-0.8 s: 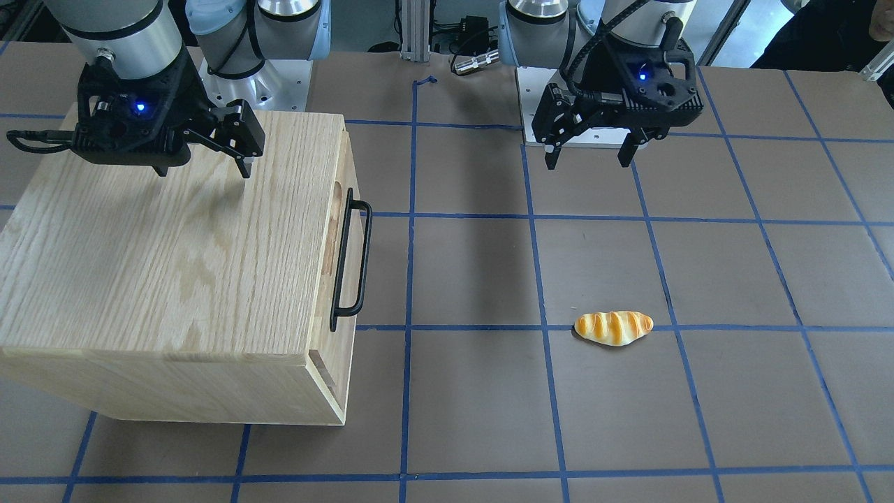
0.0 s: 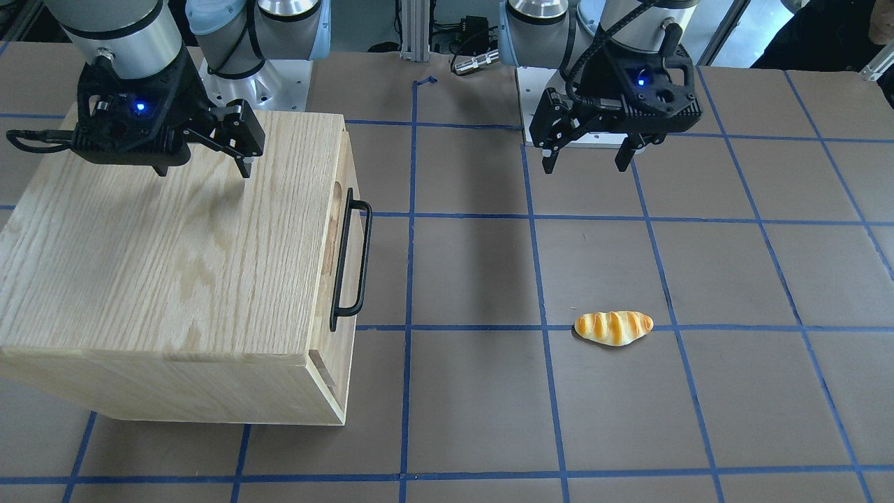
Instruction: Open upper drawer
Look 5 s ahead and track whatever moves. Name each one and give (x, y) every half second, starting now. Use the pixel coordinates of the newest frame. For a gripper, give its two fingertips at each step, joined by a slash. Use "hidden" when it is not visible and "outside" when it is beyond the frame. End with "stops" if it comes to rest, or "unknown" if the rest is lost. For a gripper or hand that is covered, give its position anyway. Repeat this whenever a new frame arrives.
wooden upper drawer with black handle: (251, 260) (251, 260) (251, 260) (251, 260) (260, 260) (284, 261) (310, 261) (352, 262) (394, 263) (422, 264) (422, 264)
robot's left gripper: (616, 168)/(550, 170) (571, 209)/(505, 207) (480, 246)/(416, 240) (430, 259)/(368, 251) (419, 261)/(358, 250) (426, 268)/(366, 253) (492, 289)/(433, 278) (555, 296)/(499, 291) (586, 296)/(531, 293) (596, 268)/(539, 263) (612, 179)/(549, 174)

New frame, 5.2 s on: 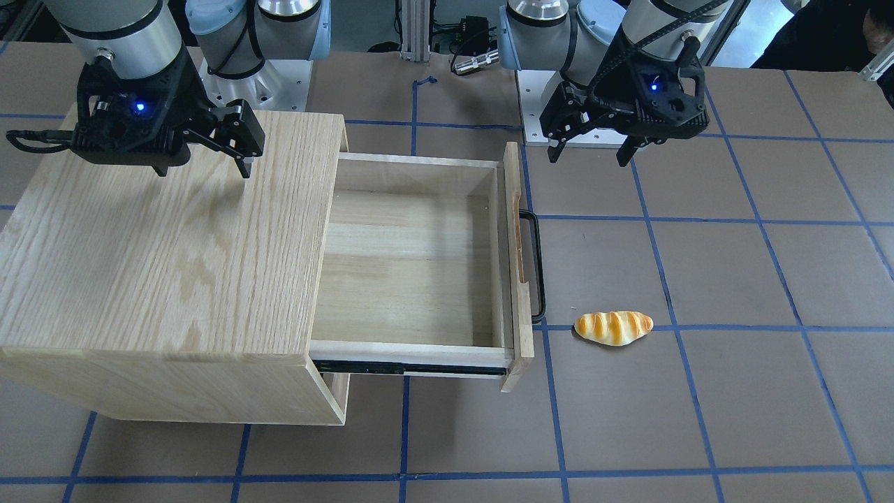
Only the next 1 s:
robot's left gripper: (617, 163)/(554, 160) (637, 162)/(572, 163) (642, 171)/(576, 172)

